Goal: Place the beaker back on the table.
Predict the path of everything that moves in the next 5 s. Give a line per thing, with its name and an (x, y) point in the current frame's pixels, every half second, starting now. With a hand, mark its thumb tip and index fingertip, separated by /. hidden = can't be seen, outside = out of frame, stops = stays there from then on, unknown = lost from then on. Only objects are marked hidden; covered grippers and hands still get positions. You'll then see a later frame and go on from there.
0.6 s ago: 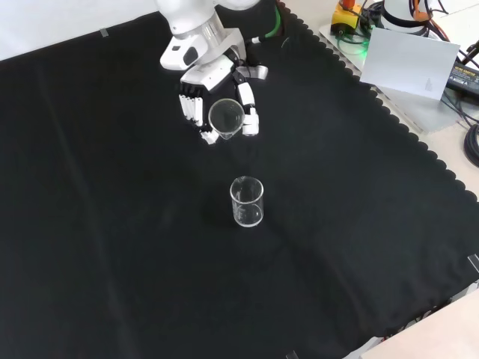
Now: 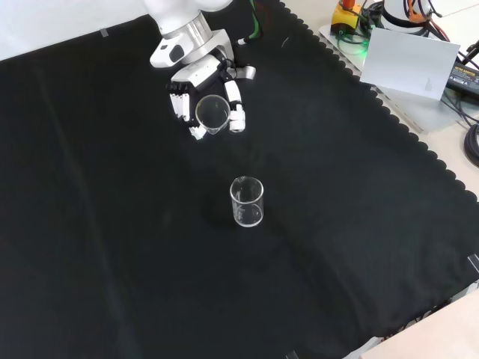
clear glass beaker: (213, 115) (210, 121) (206, 127) (205, 133) (205, 139) (205, 144) (207, 148) (204, 150) (205, 150) (206, 148) (208, 147)
white five-fingered robot hand: (236, 129)/(200, 137) (232, 135)/(197, 142) (228, 142)/(194, 147) (227, 147)/(193, 152) (226, 151)/(193, 157) (226, 156)/(193, 162) (228, 160)/(195, 166) (225, 163)/(193, 168) (225, 163)/(195, 169) (226, 162)/(196, 168) (228, 160)/(198, 166)

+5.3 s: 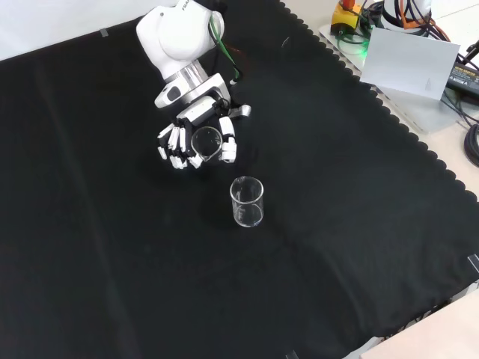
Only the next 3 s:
clear glass beaker: (207, 145) (205, 144) (204, 145) (198, 153) stops
white five-fingered robot hand: (228, 159)/(198, 165) (222, 157)/(194, 163) (219, 155)/(191, 161) (216, 153)/(180, 162) (213, 148)/(171, 154) (210, 130)/(167, 134) (208, 120)/(164, 122)

